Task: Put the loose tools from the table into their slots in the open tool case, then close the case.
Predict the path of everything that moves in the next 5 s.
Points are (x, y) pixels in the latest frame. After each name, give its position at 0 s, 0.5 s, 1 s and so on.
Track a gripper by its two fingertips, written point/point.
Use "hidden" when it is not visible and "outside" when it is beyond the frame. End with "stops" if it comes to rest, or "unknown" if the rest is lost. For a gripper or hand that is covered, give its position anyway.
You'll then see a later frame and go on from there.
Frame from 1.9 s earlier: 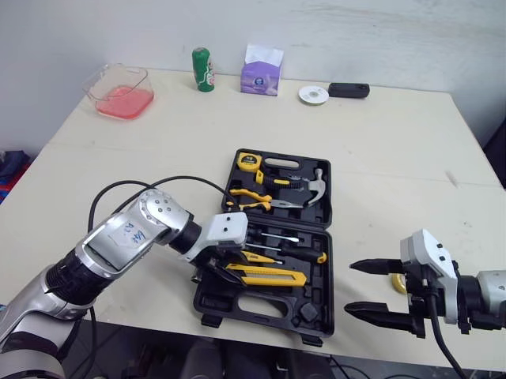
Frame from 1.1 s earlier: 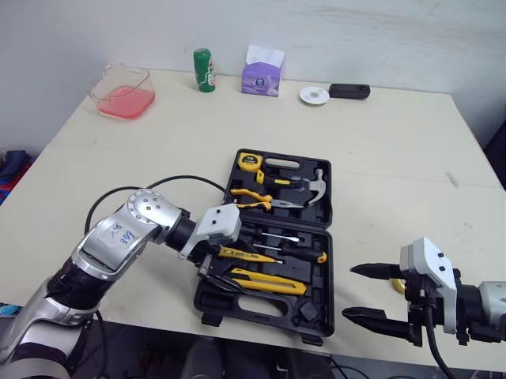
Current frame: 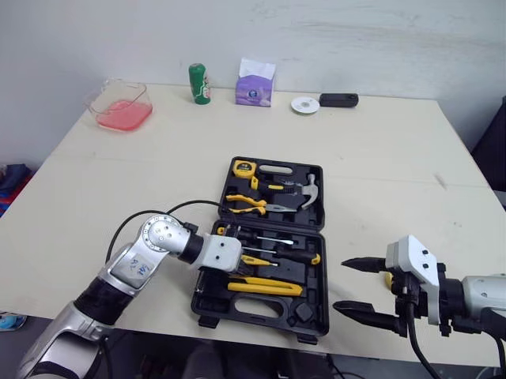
yellow tape roll: (402, 280) (402, 280) (402, 280) hidden (402, 280) (402, 280) (402, 280) (398, 276) (398, 276) (400, 279) (354, 289)
left gripper: (254, 269)/(247, 276) (264, 263)/(260, 268) (259, 284)/(255, 289) (224, 265)/(225, 281) (153, 228)/(164, 257) (113, 208)/(132, 232) (205, 204)/(208, 246) (284, 213)/(271, 270) (293, 209)/(277, 265) (293, 208)/(280, 266) (279, 235)/(266, 291)
right gripper: (341, 264)/(332, 305) (338, 265)/(330, 306) (338, 267)/(330, 307) (382, 264)/(367, 300) (462, 257)/(436, 284) (499, 251)/(473, 280) (446, 254)/(436, 293) (406, 265)/(408, 307) (399, 272)/(401, 304) (396, 279)/(394, 295) (352, 291)/(349, 305)

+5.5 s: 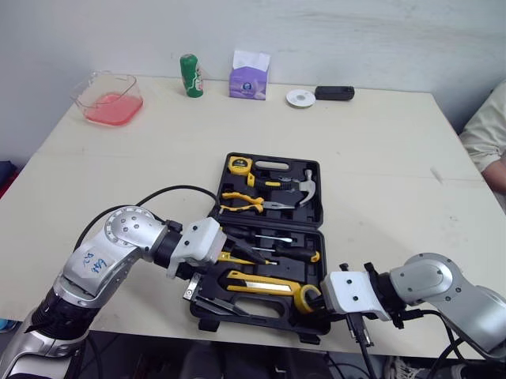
yellow tape roll: (308, 298) (308, 305) (308, 311) (306, 314) (307, 316) (306, 318) (303, 316) (305, 310) (307, 302) (312, 299) (311, 299)
left gripper: (266, 262)/(251, 317) (269, 263)/(253, 317) (271, 262)/(255, 316) (271, 259)/(254, 311) (270, 257)/(253, 309) (221, 231)/(218, 260) (203, 217)/(204, 225) (202, 215)/(205, 220) (182, 207)/(194, 215) (179, 191)/(202, 198) (220, 192)/(226, 197)
right gripper: (308, 302)/(305, 315) (308, 306)/(307, 320) (305, 305)/(306, 323) (301, 302)/(302, 320) (302, 311)/(303, 320) (322, 270)/(322, 275) (324, 236)/(324, 241) (325, 225)/(321, 234) (338, 211)/(326, 226) (336, 187)/(310, 204) (325, 190)/(300, 200)

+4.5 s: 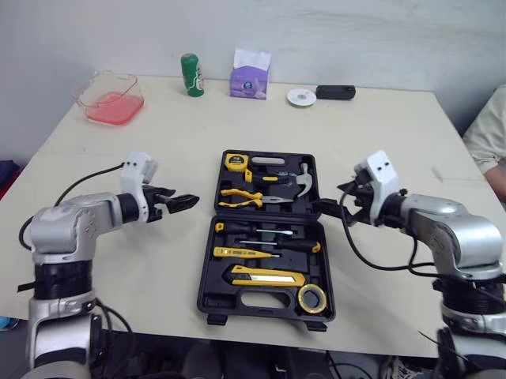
yellow utility knife: (264, 276) (263, 277) (262, 277) (260, 274) (258, 263) (257, 246) hidden hidden hidden hidden hidden
yellow tape roll: (312, 298) (311, 299) (310, 299) (309, 297) (305, 285) (301, 266) hidden hidden hidden hidden hidden
black plastic tool case: (267, 238) (265, 238) (265, 237) (264, 234) (263, 217) (262, 212) (258, 219) (260, 224) (261, 224) (263, 225) (274, 228)
left gripper: (176, 191)/(200, 198) (220, 192)/(226, 197) (221, 194)/(225, 198) (221, 192)/(224, 199) (220, 181)/(220, 188) (205, 175)/(211, 184) (154, 203)/(172, 220) (133, 201)/(150, 215) (185, 178)/(187, 182) (214, 181)/(215, 186) (226, 199)/(225, 204)
right gripper: (337, 186)/(311, 205) (325, 190)/(299, 200) (326, 192)/(304, 201) (317, 194)/(308, 201) (314, 185)/(311, 193) (327, 180)/(314, 191) (360, 204)/(343, 229) (355, 260)/(349, 284) (323, 283)/(322, 288) (314, 267)/(313, 271) (335, 245)/(335, 250)

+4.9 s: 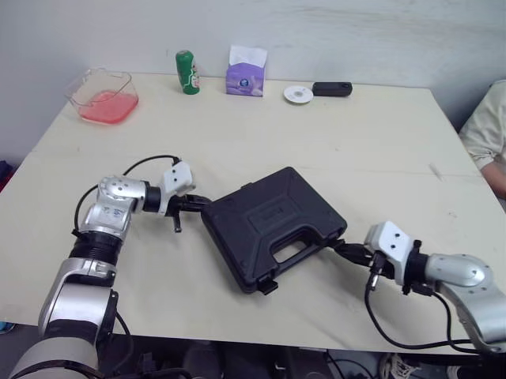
left gripper: (211, 201)/(211, 206) (320, 186)/(317, 191) (325, 216)/(321, 220) (325, 218)/(321, 221) (324, 219)/(320, 223) (325, 218)/(322, 222) (291, 221)/(287, 225) (267, 256)/(263, 261) (261, 260)/(257, 265) (240, 248)/(238, 259) (149, 220)/(153, 253)
right gripper: (333, 244)/(333, 249) (352, 253)/(351, 257) (330, 248)/(329, 252) (334, 250)/(333, 253) (338, 251)/(338, 255) (330, 241)/(330, 245) (314, 259)/(314, 263) (287, 288)/(287, 294) (273, 281)/(273, 286) (306, 251)/(304, 262) (402, 198)/(391, 235)

